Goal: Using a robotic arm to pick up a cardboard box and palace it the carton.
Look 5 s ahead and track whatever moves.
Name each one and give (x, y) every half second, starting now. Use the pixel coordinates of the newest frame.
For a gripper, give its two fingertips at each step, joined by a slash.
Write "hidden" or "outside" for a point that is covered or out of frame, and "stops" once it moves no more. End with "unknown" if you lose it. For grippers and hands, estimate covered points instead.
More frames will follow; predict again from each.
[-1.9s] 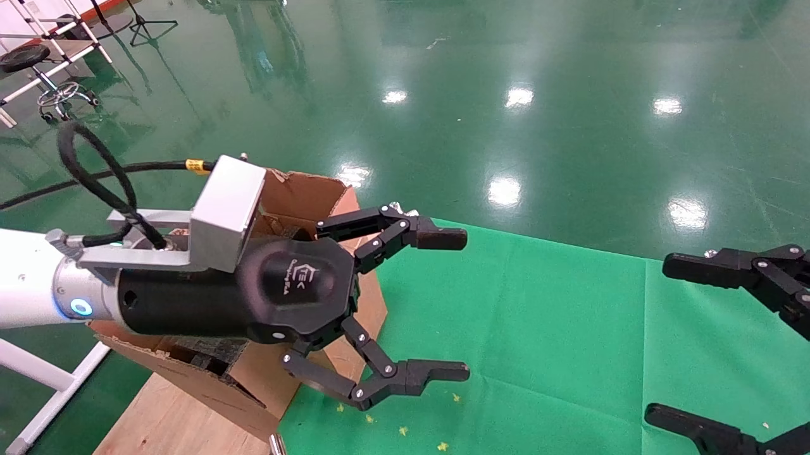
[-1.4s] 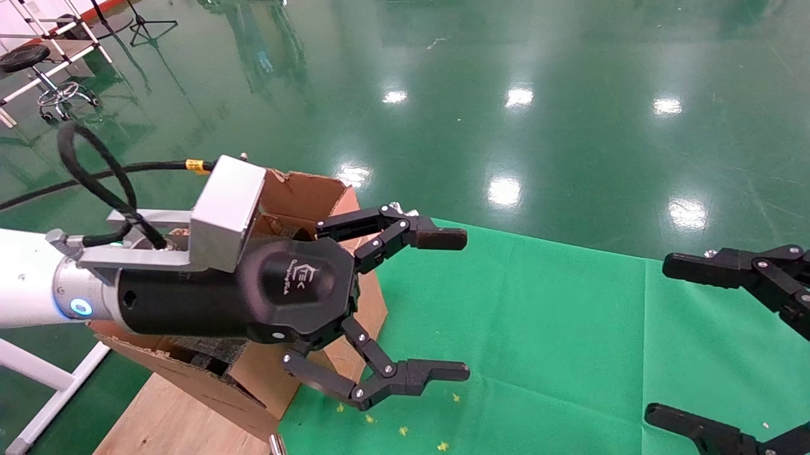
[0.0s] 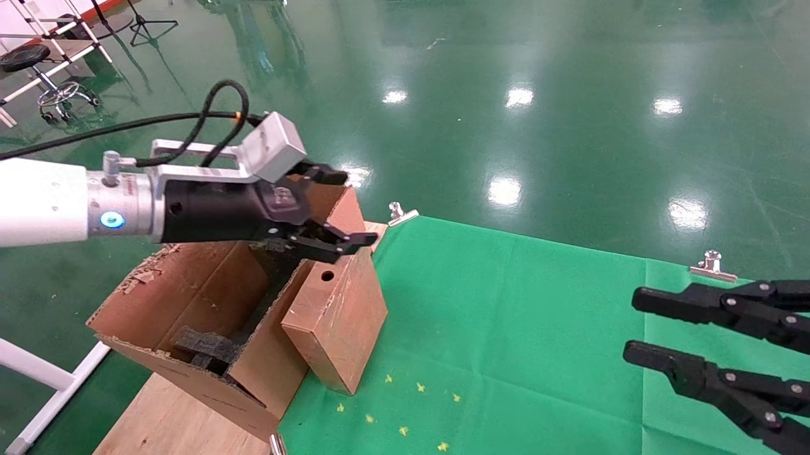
small brown cardboard box: (335, 312) (335, 312) (335, 312) (335, 312) (335, 312) (335, 312) (335, 312) (349, 272) (276, 179) (189, 220) (190, 244)
robot's left gripper: (364, 235)/(344, 185) (336, 259)/(308, 228) (353, 261)/(320, 237) (361, 268)/(329, 241) (356, 287)/(326, 257) (356, 287)/(326, 257) (355, 284)/(331, 260) (358, 241)/(346, 227) (272, 109)/(262, 98) (193, 171)/(183, 163) (187, 211)/(177, 205)
robot's right gripper: (765, 421)/(771, 355) (761, 393)/(762, 376) (761, 388)/(761, 380) (761, 388)/(761, 380) (761, 388)/(761, 380) (761, 392)/(762, 376) (765, 420)/(771, 355) outside/(793, 331) outside stops

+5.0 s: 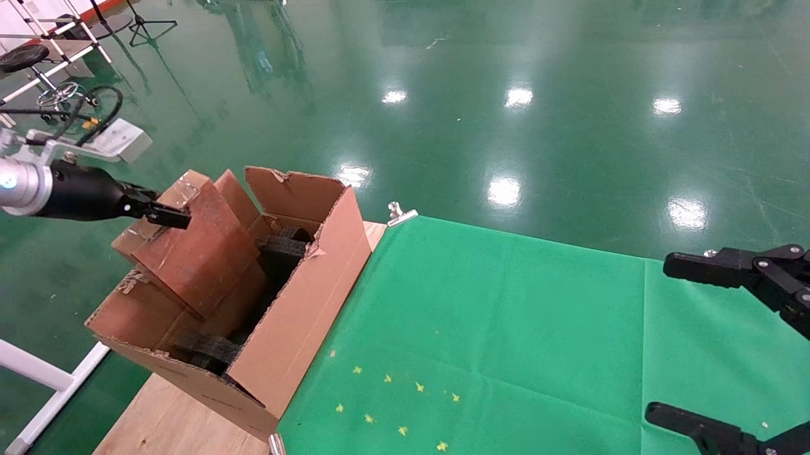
small brown cardboard box: (190, 244) (197, 269) (207, 286) (219, 300) (236, 309) (246, 315) stops
robot's left gripper: (187, 211)/(177, 205) (191, 240)/(181, 235) (206, 268)/(197, 262) (214, 277)/(206, 272) (218, 276)/(203, 266) (244, 230)/(218, 215) (249, 208)/(219, 189) (281, 195)/(253, 172) (335, 189)/(311, 157) (391, 214)/(372, 165) (440, 300)/(434, 213)

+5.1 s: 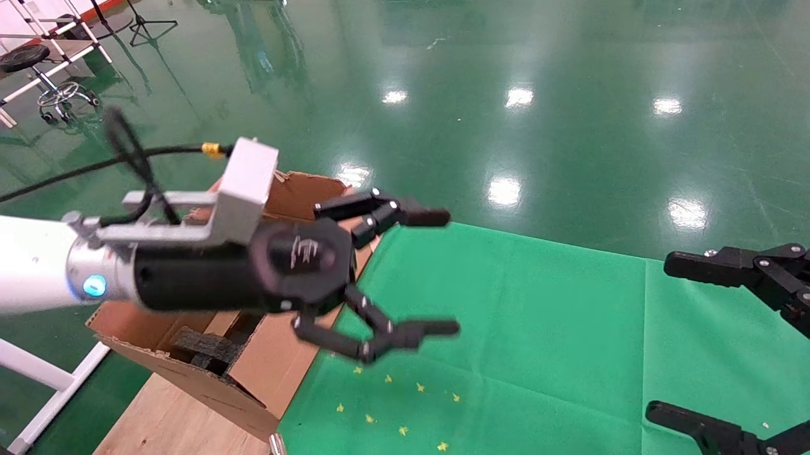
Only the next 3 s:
robot's left gripper: (445, 318)/(441, 223) (454, 387)/(459, 262) (453, 368)/(455, 251) (453, 363)/(454, 249) stops

